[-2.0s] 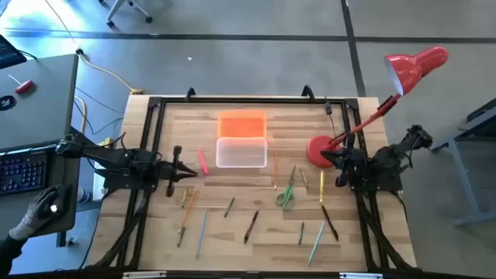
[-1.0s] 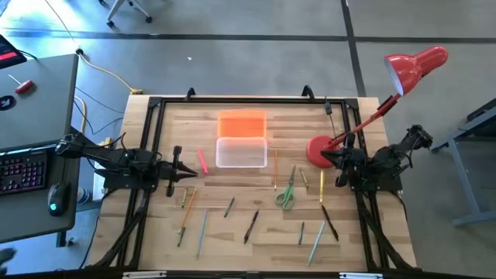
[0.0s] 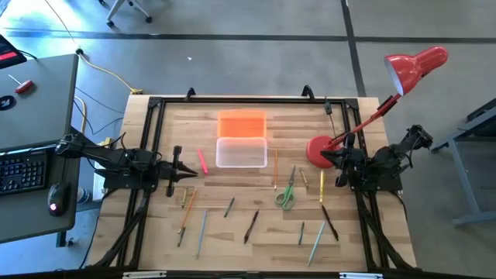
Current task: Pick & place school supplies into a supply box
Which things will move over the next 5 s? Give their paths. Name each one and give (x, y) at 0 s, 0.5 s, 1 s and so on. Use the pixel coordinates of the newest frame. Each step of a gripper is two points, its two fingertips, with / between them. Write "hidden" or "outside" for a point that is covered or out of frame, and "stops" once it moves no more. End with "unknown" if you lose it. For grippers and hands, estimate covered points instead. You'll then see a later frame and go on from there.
robot's left gripper: (198, 174)/(198, 177) (198, 174)/(198, 177) (196, 171)/(196, 174) (197, 172)/(196, 175) (195, 156)/(195, 158) (193, 142)/(194, 144) (194, 144)/(195, 146) (191, 138)/(192, 140) stops
robot's right gripper: (320, 153)/(320, 153) (320, 153)/(320, 153) (320, 153)/(320, 153) (320, 153)/(320, 153) (320, 154)/(320, 154) (325, 156)/(325, 156) (327, 141)/(327, 141) (322, 150)/(322, 150) (305, 159)/(305, 156) (306, 162)/(307, 158) (322, 190)/(325, 188)

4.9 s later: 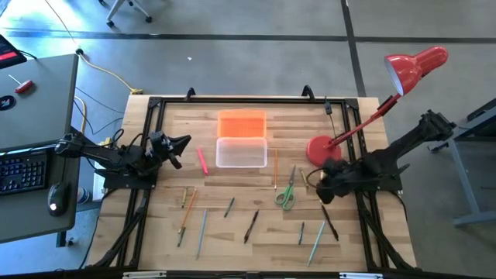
yellow pen: (322, 186) (322, 186) (322, 186) (322, 186) (322, 186) hidden (318, 181) (318, 181) (315, 180) (278, 178) (246, 153)
yellow-green crayon: (304, 177) (304, 177) (304, 177) (304, 177) (304, 177) (304, 177) (304, 177) (304, 177) (304, 177) hidden (295, 187)
robot's right gripper: (318, 186)/(320, 183) (326, 191)/(331, 190) (319, 186)/(323, 185) (320, 179)/(324, 178) (321, 178)/(325, 178) (322, 180)/(326, 179) (319, 181)/(323, 179) (310, 176)/(312, 174) (307, 179)/(308, 177) (269, 163)/(270, 161) (234, 154)/(234, 151)

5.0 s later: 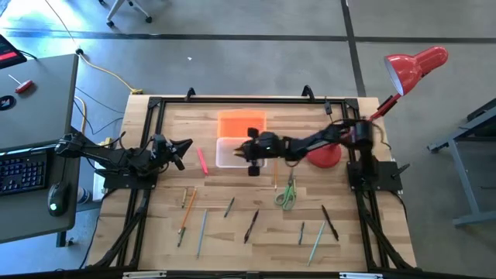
black pen: (330, 223) (330, 223) (330, 223) (330, 223) hidden hidden hidden hidden (308, 187) (305, 185) (298, 183)
robot's right gripper: (234, 154)/(234, 151) (228, 150)/(228, 145) (240, 162)/(240, 156) (287, 204)/(289, 198) (324, 214)/(326, 210) (324, 217)/(327, 213) (320, 209)/(323, 206) (312, 191)/(312, 190) (303, 182)/(305, 180) (303, 179)/(305, 176) (297, 180)/(297, 179)

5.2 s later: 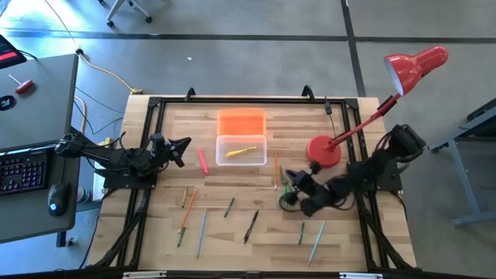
black pen: (295, 182) hidden hidden hidden hidden (242, 138) stops
robot's left gripper: (190, 138)/(191, 139) (190, 138)/(191, 139) (191, 139)/(192, 140) (192, 141)/(193, 142) (200, 155)/(200, 157) (203, 165)/(203, 168) (206, 155)/(206, 157) (207, 150)/(207, 153) (209, 156)/(206, 163) (206, 160)/(202, 167) (207, 165)/(203, 171)
robot's right gripper: (285, 170)/(285, 169) (239, 153)/(239, 153) (227, 146)/(227, 144) (223, 146)/(224, 143) (227, 171)/(227, 168) (230, 190)/(230, 186) stops

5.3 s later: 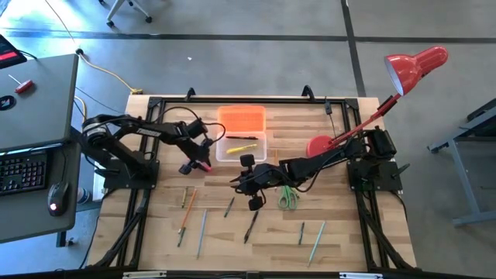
clear supply box with orange lid: (241, 134) (241, 134) (241, 134) (241, 134) (241, 134) (241, 134) (241, 133) (240, 142) (240, 150) (239, 158) (239, 159)
robot's left gripper: (210, 169)/(205, 174) (212, 167)/(210, 169) (212, 169)/(211, 171) (219, 171)/(218, 176) (224, 168)/(223, 171) (218, 132)/(218, 136) (202, 131)/(201, 134) (201, 132)/(201, 134) stops
robot's right gripper: (231, 187)/(230, 184) (232, 187)/(232, 184) (232, 187)/(232, 184) (233, 188)/(233, 183) (227, 189)/(228, 180) (209, 179)/(212, 172) (205, 173)/(209, 167) (204, 181)/(207, 173) (206, 180)/(209, 172) (223, 154)/(226, 147) (232, 165)/(234, 157)

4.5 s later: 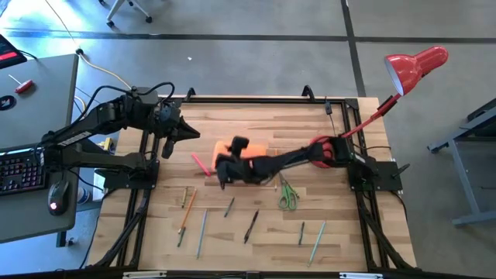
clear supply box with orange lid: (239, 158) (239, 159) (239, 159) (238, 156) (236, 145) (234, 134) (233, 128) stops
robot's right gripper: (223, 154)/(226, 147) (232, 165)/(234, 157) (249, 192)/(249, 190) (249, 173)/(249, 173) (246, 142)/(246, 142) (243, 118)/(243, 118) (233, 136)/(233, 136) (222, 178)/(222, 178) (225, 185)/(227, 180) (208, 189)/(212, 182) (202, 176)/(207, 170)

